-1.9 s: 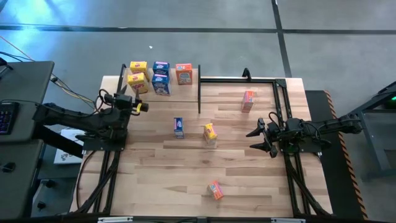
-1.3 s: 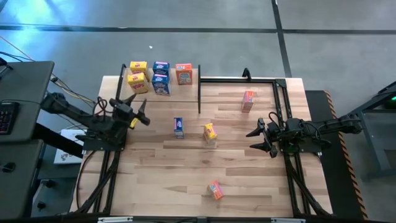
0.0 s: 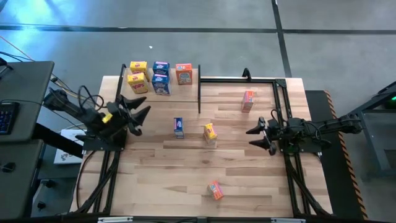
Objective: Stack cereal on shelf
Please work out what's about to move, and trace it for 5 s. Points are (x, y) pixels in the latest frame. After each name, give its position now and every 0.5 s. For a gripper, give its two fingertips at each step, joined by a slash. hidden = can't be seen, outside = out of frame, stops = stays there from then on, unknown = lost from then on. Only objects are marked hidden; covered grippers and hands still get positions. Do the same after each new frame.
robot's left gripper: (146, 98)/(150, 107) (137, 86)/(144, 94) stops
robot's right gripper: (249, 142)/(246, 133) (248, 130)/(247, 122) (252, 113)/(255, 104) (262, 89)/(270, 86) (255, 90)/(265, 89) (251, 93)/(262, 92) (247, 95)/(258, 94) (245, 96)/(255, 95) (243, 98)/(254, 97) (244, 100)/(252, 99) (245, 101)/(250, 100)

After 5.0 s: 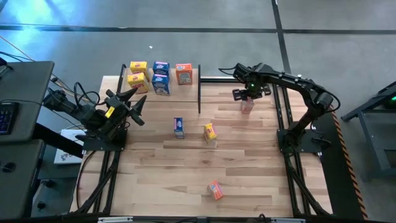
orange cereal box: (247, 103) (242, 103) (231, 88) (222, 72) (216, 67) (209, 65) (201, 75) (195, 82) (190, 87) (189, 86) (189, 83)
robot's left gripper: (138, 88)/(146, 95) (138, 88)/(146, 95) (137, 87)/(145, 93) (138, 82)/(146, 88) (153, 91)/(158, 99) (157, 100)/(161, 108) (157, 104)/(161, 112) (156, 107)/(160, 115) stops
robot's right gripper: (245, 101)/(250, 100) (239, 102)/(245, 100) (229, 87)/(234, 85) (225, 72)/(231, 69) (219, 67)/(224, 64) (215, 66)/(219, 61) (206, 75)/(210, 70) (199, 85)/(201, 79) (195, 90)/(196, 84) stops

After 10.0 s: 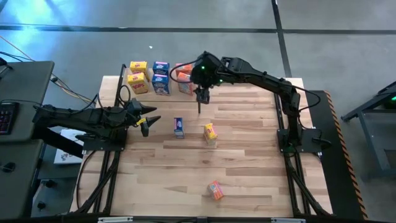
robot's left gripper: (157, 109)/(161, 116) (157, 109)/(161, 116) (157, 109)/(161, 116) (157, 109)/(161, 116) (157, 109)/(161, 116) (159, 113)/(161, 121) (160, 117)/(161, 125) stops
robot's right gripper: (193, 91)/(195, 82) (191, 93)/(193, 84) (189, 89)/(192, 80) (190, 85)/(193, 76) (194, 90)/(197, 81) (202, 102)/(206, 93) (207, 115)/(213, 107) (211, 124)/(219, 118) (209, 130)/(217, 124) (209, 133)/(217, 127) (210, 137)/(219, 129)

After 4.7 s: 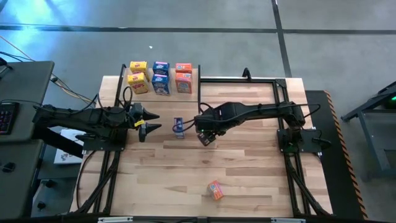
yellow cereal box: (210, 134) (210, 134) (210, 134) (210, 134) (210, 134) (210, 134) (210, 134) (210, 135) (207, 136) (200, 140) (189, 148)
robot's right gripper: (210, 135)/(218, 128) (209, 133)/(219, 127) (208, 131)/(218, 124) (207, 132)/(216, 125) (207, 134)/(216, 127) (208, 136)/(216, 129) (209, 137)/(215, 131) (210, 137)/(215, 131) (207, 136)/(211, 130) (204, 141)/(206, 134) (193, 147)/(195, 141)

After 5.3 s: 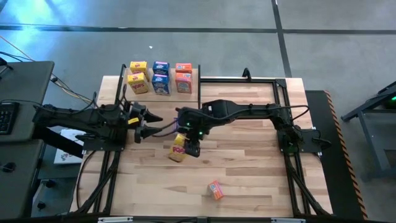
yellow cereal box: (179, 148) (170, 141) (174, 139) (175, 140) (176, 142) (177, 143) stops
robot's left gripper: (163, 120)/(162, 130) (163, 126)/(160, 136) (164, 127)/(161, 138) (165, 127)/(162, 137) (164, 126)/(162, 137) (168, 127)/(167, 140) (175, 130)/(173, 143) (177, 131)/(175, 145) (177, 133)/(176, 143) stops
robot's right gripper: (184, 148)/(186, 141) (176, 140)/(177, 133) (173, 137)/(174, 130) (173, 135)/(174, 129) (175, 140)/(175, 134) (176, 142)/(177, 136) stops

